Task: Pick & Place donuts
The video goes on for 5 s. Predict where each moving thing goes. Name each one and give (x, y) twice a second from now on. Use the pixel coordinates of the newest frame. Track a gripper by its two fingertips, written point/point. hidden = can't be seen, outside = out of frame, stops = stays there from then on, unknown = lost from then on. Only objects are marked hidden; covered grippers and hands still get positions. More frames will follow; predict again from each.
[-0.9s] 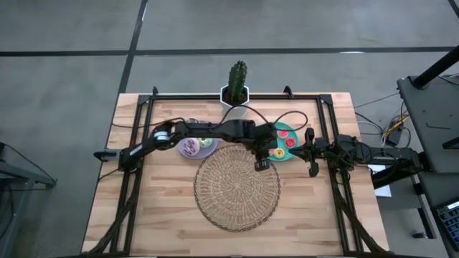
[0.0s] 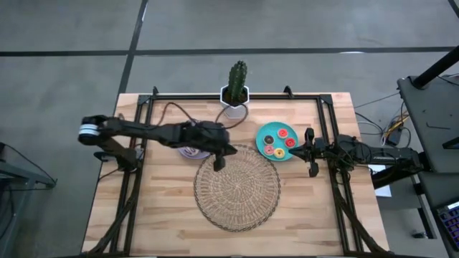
robot's left gripper: (238, 150)/(238, 150) (230, 143)/(230, 143) (231, 138)/(231, 138) (232, 138)/(232, 138) (217, 138)/(217, 138) (196, 142)/(196, 142) (186, 146)/(186, 146) (179, 149)/(179, 149) (181, 154)/(181, 154) stops

